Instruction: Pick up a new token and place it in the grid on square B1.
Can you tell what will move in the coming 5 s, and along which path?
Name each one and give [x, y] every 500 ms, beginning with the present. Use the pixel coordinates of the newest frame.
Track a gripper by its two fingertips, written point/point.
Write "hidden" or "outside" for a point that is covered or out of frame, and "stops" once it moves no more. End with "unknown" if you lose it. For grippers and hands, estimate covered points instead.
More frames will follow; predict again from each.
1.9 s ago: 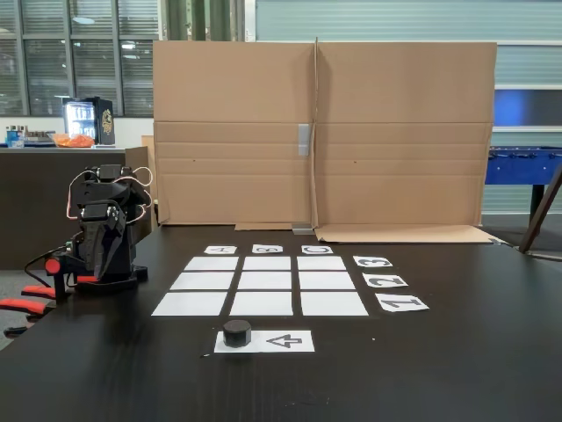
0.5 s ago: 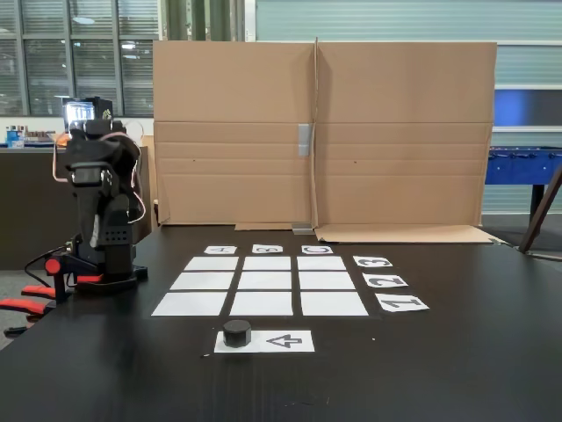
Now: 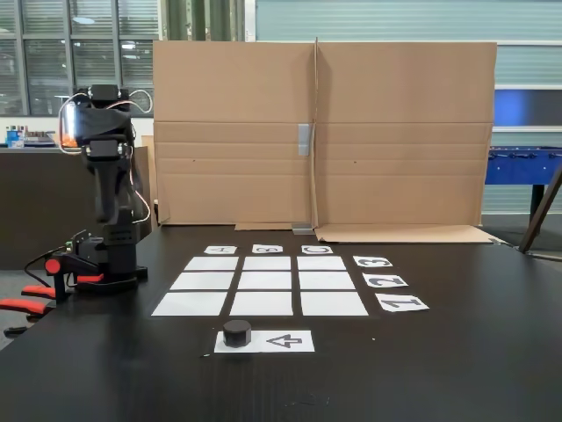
black robot gripper: [106, 222]/[106, 223] [172, 223]/[176, 224] [213, 262]/[223, 261] [220, 290]/[229, 295] [221, 304]/[233, 311] [223, 315]/[236, 324] [225, 318]/[239, 328] [227, 324]/[241, 336] [228, 328]/[243, 341] [231, 331]/[246, 343] [232, 332]/[244, 343]

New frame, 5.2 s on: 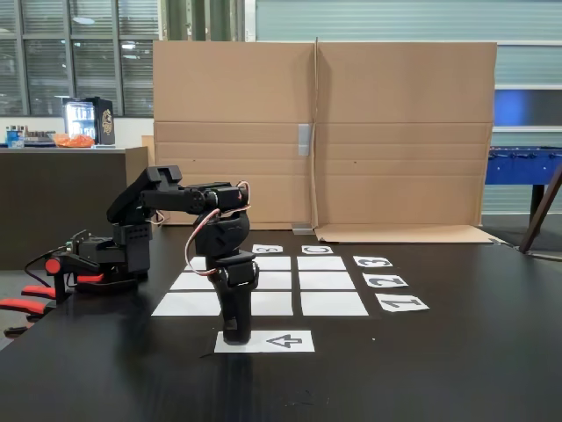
black cylindrical token: [237, 331] [235, 311] [227, 268] [226, 216] [232, 180] [247, 202] [251, 252] [254, 286] [258, 292] stops
black robot gripper: [232, 332]/[242, 342] [230, 313]/[241, 322] [222, 271]/[233, 277] [220, 220]/[232, 220] [226, 184]/[238, 178] [241, 208]/[256, 206] [244, 257]/[259, 259] [249, 289]/[263, 295] [253, 295]/[267, 301] [255, 297]/[270, 303] [255, 298]/[271, 306]

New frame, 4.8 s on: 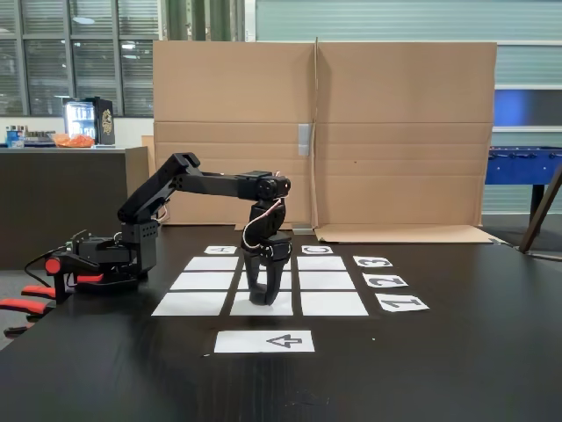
black robot gripper: [255, 298]/[270, 305] [255, 298]/[272, 307] [255, 298]/[275, 309] [258, 286]/[280, 295] [262, 267]/[287, 272] [257, 218]/[278, 212] [236, 178]/[253, 164] [197, 183]/[207, 171] [171, 196]/[174, 190] [146, 230]/[148, 228] [106, 254]/[109, 256]

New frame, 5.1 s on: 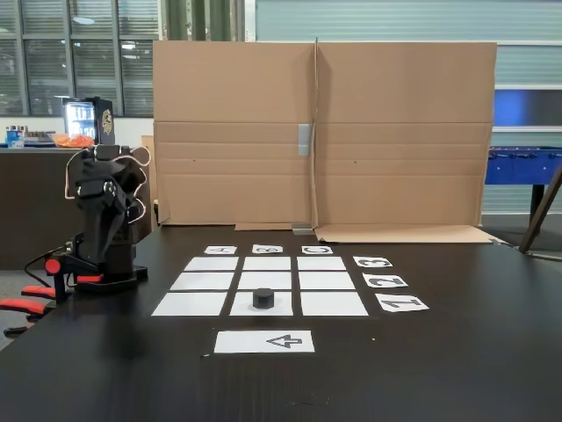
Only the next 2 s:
black robot gripper: [97, 258]/[100, 261] [93, 273]/[96, 276] stops

